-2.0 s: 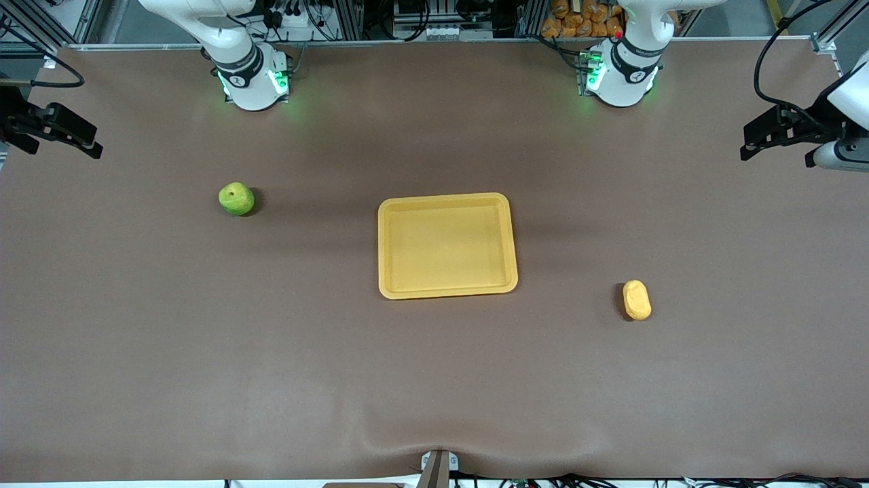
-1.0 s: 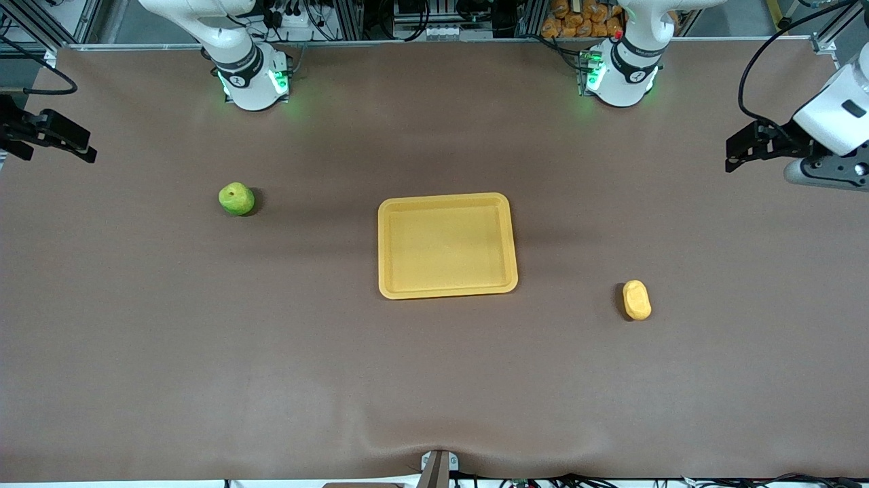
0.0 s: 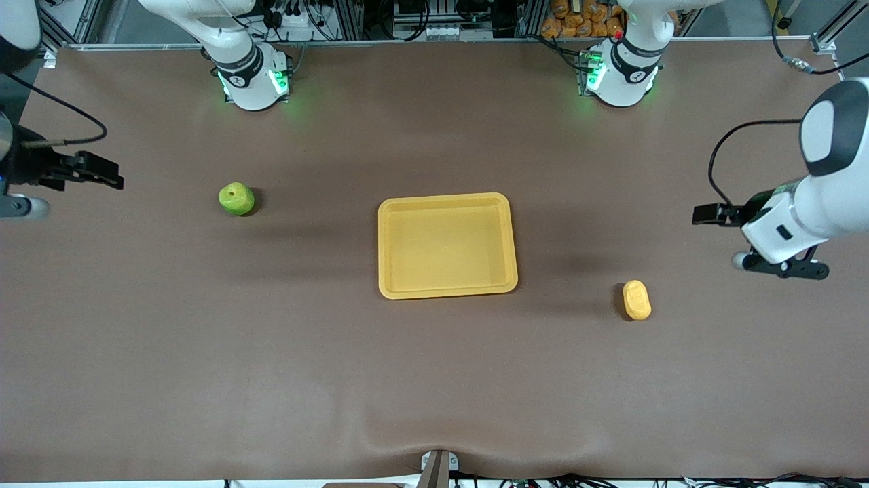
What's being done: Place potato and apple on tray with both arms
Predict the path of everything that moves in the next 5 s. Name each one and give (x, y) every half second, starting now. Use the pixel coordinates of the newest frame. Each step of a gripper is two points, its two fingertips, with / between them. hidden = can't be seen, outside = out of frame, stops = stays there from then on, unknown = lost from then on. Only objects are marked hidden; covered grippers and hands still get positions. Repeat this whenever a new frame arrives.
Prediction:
yellow potato: (637, 300) (637, 300) (637, 300) (637, 300) (637, 300) (637, 300) (637, 301) (642, 305) (650, 305) (642, 301) (608, 291)
robot's left gripper: (699, 223)/(747, 229) (680, 263)/(724, 269) (656, 284)/(697, 289) (638, 289)/(676, 294) (625, 297)/(661, 300) (621, 304)/(657, 307) (624, 305)/(652, 308) (632, 312)/(653, 313) (640, 309)/(662, 311) (638, 308)/(659, 309) (601, 299)/(622, 298)
robot's right gripper: (67, 186)/(120, 184) (94, 206)/(144, 203) (116, 218)/(163, 215) (137, 217)/(181, 214) (160, 211)/(200, 209) (178, 204)/(216, 202) (194, 203)/(229, 201) (201, 205)/(236, 203) (208, 205)/(242, 204) (216, 204)/(248, 204) (221, 202)/(252, 202)

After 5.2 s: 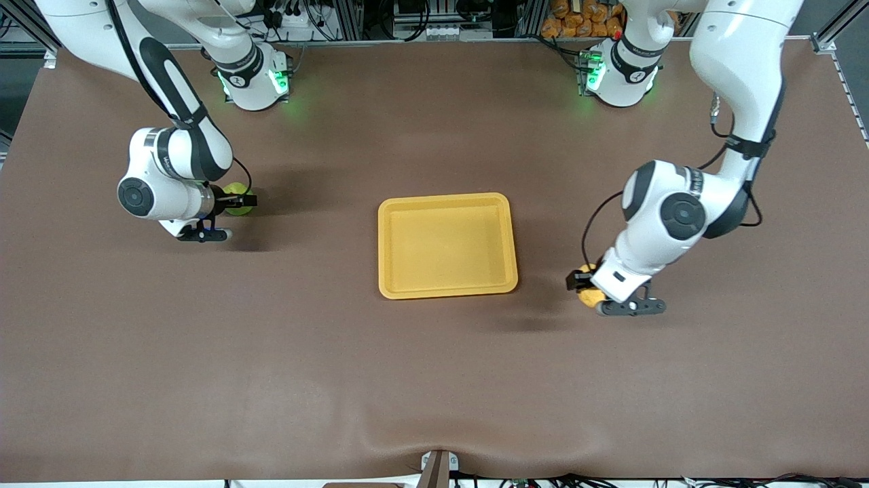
green apple: (236, 199) (236, 199) (231, 201) (225, 209) (232, 216) (259, 218) (295, 218) (338, 224) (370, 230) (387, 234) (393, 236)
yellow potato: (591, 286) (540, 269) (506, 255) hidden hidden hidden (482, 247) stops
robot's left gripper: (580, 293)/(601, 293) (531, 276)/(552, 275) (497, 253)/(517, 251) (482, 247)/(502, 245) (472, 252)/(498, 249) (475, 260)/(511, 252) (522, 284)/(563, 271) (610, 281)/(657, 267) (655, 260)/(705, 248) (669, 224)/(722, 214) (702, 187)/(758, 185)
robot's right gripper: (222, 202)/(253, 201) (225, 202)/(252, 201) (218, 204)/(246, 203) (209, 215)/(238, 214) (218, 223)/(248, 220) (240, 222)/(270, 222) (280, 220)/(312, 223) (329, 225)/(359, 232) (361, 228)/(389, 237) (376, 231)/(403, 242) (387, 230)/(414, 241)

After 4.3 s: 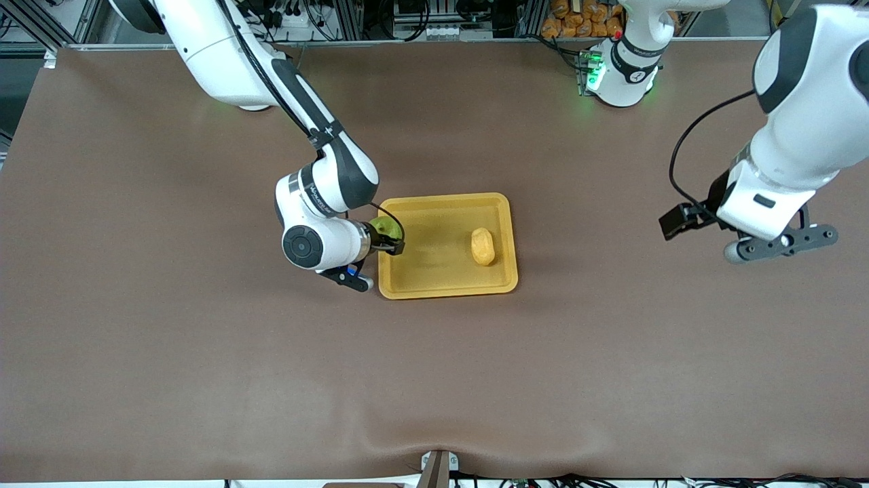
green apple: (384, 233) (391, 235) (397, 237) stops
robot's left gripper: (672, 238)/(724, 228) (689, 200)/(744, 196) (702, 180)/(758, 178) (699, 178)/(755, 177) (706, 171)/(762, 171) (722, 172)/(778, 174) (722, 169)/(778, 171) (729, 166)/(786, 168) (726, 165)/(782, 167) (732, 165)/(789, 166) (735, 163)/(794, 167)
robot's right gripper: (371, 231)/(398, 241) (384, 230)/(411, 240) (389, 233)/(415, 244) (387, 233)/(419, 246) (372, 235)/(406, 249) (340, 252)/(375, 268) (292, 265)/(329, 285) (221, 268)/(259, 288) (165, 258)/(206, 274) (109, 224)/(156, 234) (91, 181)/(142, 187)

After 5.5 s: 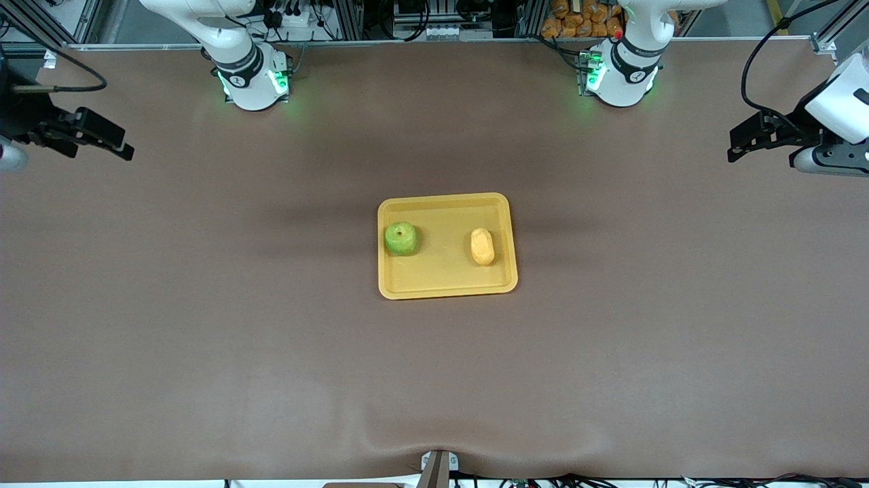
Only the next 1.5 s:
robot's right gripper: (80, 153)/(132, 155) (77, 148)/(131, 148) (58, 160)/(113, 158) (49, 161)/(106, 160)

